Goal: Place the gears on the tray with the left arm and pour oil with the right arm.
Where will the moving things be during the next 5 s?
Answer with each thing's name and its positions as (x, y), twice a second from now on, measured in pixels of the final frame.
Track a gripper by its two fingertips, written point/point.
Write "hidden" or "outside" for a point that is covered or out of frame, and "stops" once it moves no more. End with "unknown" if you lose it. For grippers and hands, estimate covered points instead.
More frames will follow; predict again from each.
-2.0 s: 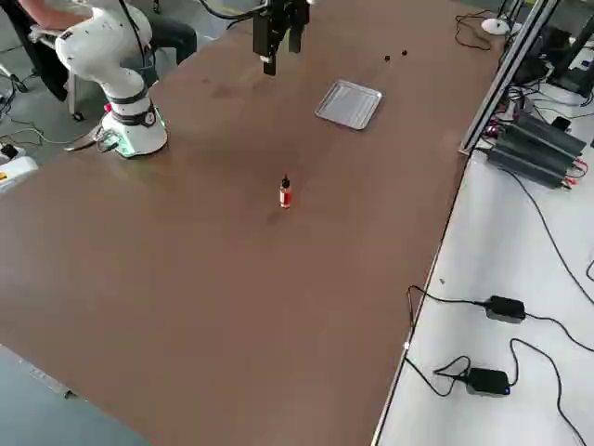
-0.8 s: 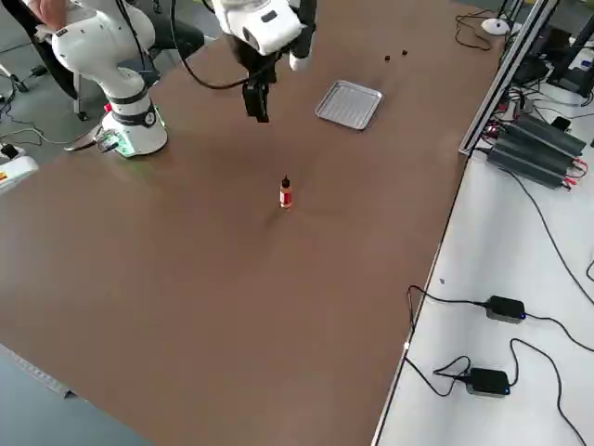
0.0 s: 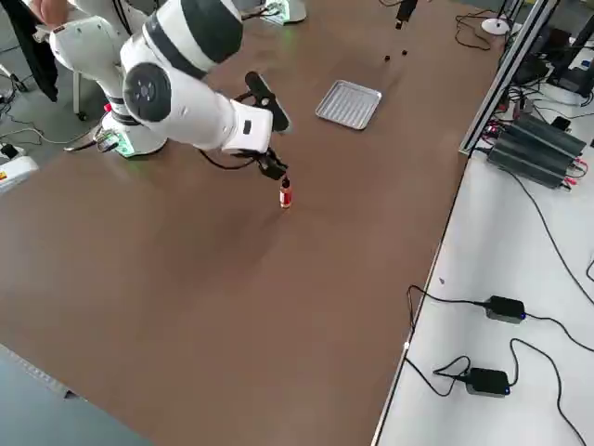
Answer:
small oil bottle with red label and black cap: (286, 193) (286, 193) (286, 193) (286, 193) (286, 193) (286, 193) (287, 194) (287, 194) (288, 194) (297, 181) (307, 169)
left gripper: (281, 177)/(276, 163) (290, 191)/(271, 174) (297, 193)/(272, 174) (298, 194)/(274, 177) (299, 194)/(277, 181) (299, 195)/(280, 185) (298, 194)/(281, 186) (296, 193)/(282, 187) (295, 192)/(283, 189) (304, 183)/(292, 175) (314, 174)/(302, 162)
right gripper: (397, 29)/(400, 26) (391, 44)/(394, 40) (385, 55)/(389, 52) (385, 59)/(388, 55) (385, 60)/(388, 56) (385, 61)/(388, 57) (385, 61)/(388, 57) (386, 61)/(388, 57) (386, 61)/(388, 58) (382, 62)/(383, 59) (378, 63)/(379, 60)

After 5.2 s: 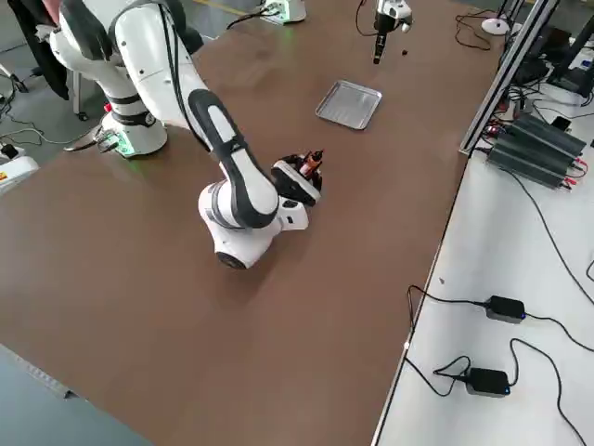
small oil bottle with red label and black cap: (311, 164) (316, 140) (318, 121) (311, 118) (309, 110) (308, 103) (312, 94) (319, 85) (327, 75) (330, 71) (332, 68)
small black gear: (376, 61) (361, 76) (349, 90) (343, 103) (343, 103) (343, 103) hidden hidden hidden hidden hidden
left gripper: (317, 170)/(305, 157) (321, 147)/(309, 134) (321, 128)/(311, 115) (314, 124)/(307, 110) (312, 116)/(306, 102) (310, 108)/(305, 95) (314, 99)/(308, 87) (322, 90)/(315, 78) (330, 81)/(322, 70) (333, 77)/(324, 66) (335, 74)/(326, 63)
right gripper: (376, 63)/(377, 60) (361, 78)/(362, 75) (348, 92)/(350, 89) (349, 101)/(351, 97) (367, 92)/(369, 88) (385, 82)/(388, 78) (395, 73)/(398, 69) (398, 64)/(401, 60) (402, 56)/(405, 51) stops

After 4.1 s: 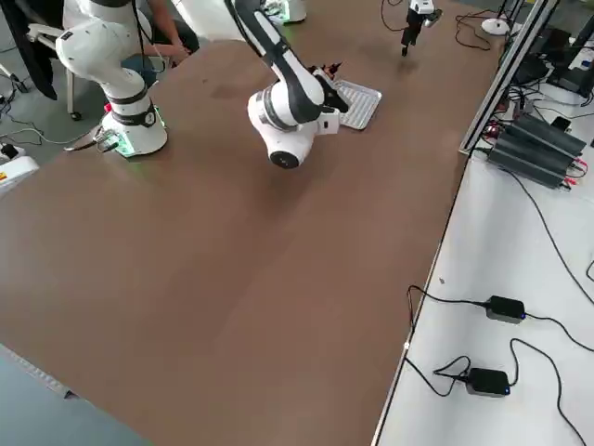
small oil bottle with red label and black cap: (329, 73) (330, 71) (332, 68) (334, 65) (335, 63) (336, 61) (337, 61) (336, 61) (336, 61) (339, 59) (343, 56)
small black gear: (405, 52) (405, 52) (405, 52) (405, 52) (395, 57) (386, 61) hidden hidden hidden hidden hidden
left gripper: (331, 79)/(323, 68) (333, 76)/(325, 65) (335, 73)/(327, 62) (337, 71)/(329, 59) (338, 68)/(330, 58) (339, 66)/(331, 56) (340, 65)/(331, 55) (339, 66)/(331, 56) (339, 67)/(331, 57) (342, 64)/(334, 55) (346, 61)/(337, 52)
right gripper: (403, 54)/(406, 49) (403, 54)/(406, 50) (404, 55)/(406, 50) (405, 55)/(406, 51) (395, 59)/(396, 56) (385, 64)/(387, 60) (375, 72)/(377, 69) (364, 83)/(366, 79) (353, 94)/(355, 90) (370, 86)/(372, 82) (393, 73)/(395, 70)

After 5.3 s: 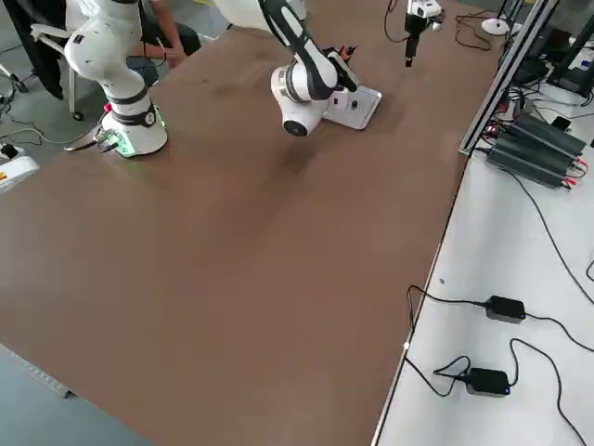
small oil bottle with red label and black cap: (345, 55) (355, 51) (358, 51) (354, 57) (350, 62) hidden hidden hidden hidden hidden hidden
left gripper: (348, 59)/(340, 50) (356, 57)/(351, 46) (358, 58)/(357, 45) (353, 63)/(355, 51) (348, 68)/(353, 57) (345, 71)/(351, 60) (341, 73)/(350, 63) (338, 76)/(348, 67) (337, 88)/(341, 78) (336, 99)/(333, 89) (331, 113)/(323, 103)
right gripper: (407, 66)/(409, 62) (422, 42)/(424, 38) (431, 28)/(432, 24) outside outside outside outside outside outside outside outside

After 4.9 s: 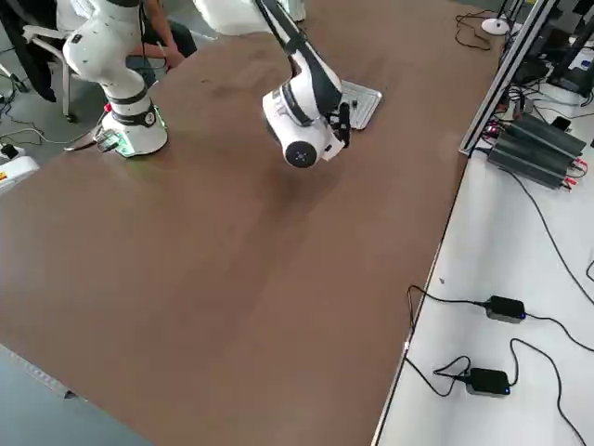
small oil bottle with red label and black cap: hidden hidden (288, 152) (275, 158) (271, 164) (269, 172) (268, 180) (268, 185) stops
left gripper: (335, 109)/(328, 98) (315, 131)/(305, 123) (294, 154)/(282, 148) (283, 160)/(270, 155) (278, 165)/(265, 161) (277, 173)/(264, 169) (277, 180)/(263, 177) (278, 184)/(261, 180) (278, 191)/(258, 183) (278, 201)/(253, 189) (275, 202)/(250, 184)

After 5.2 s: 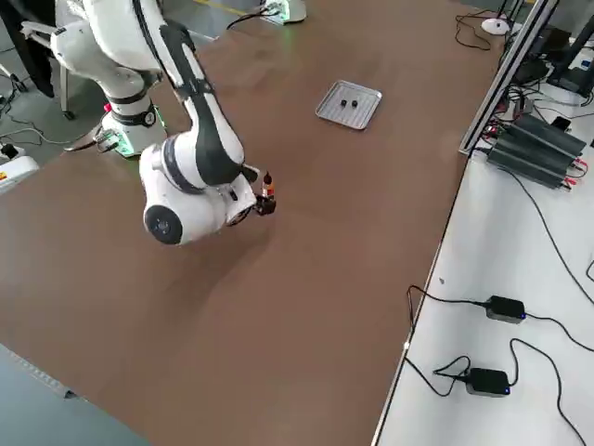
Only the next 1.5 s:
left gripper: (274, 202)/(249, 181) (286, 151)/(255, 127) (293, 107)/(263, 83) (279, 94)/(273, 80)

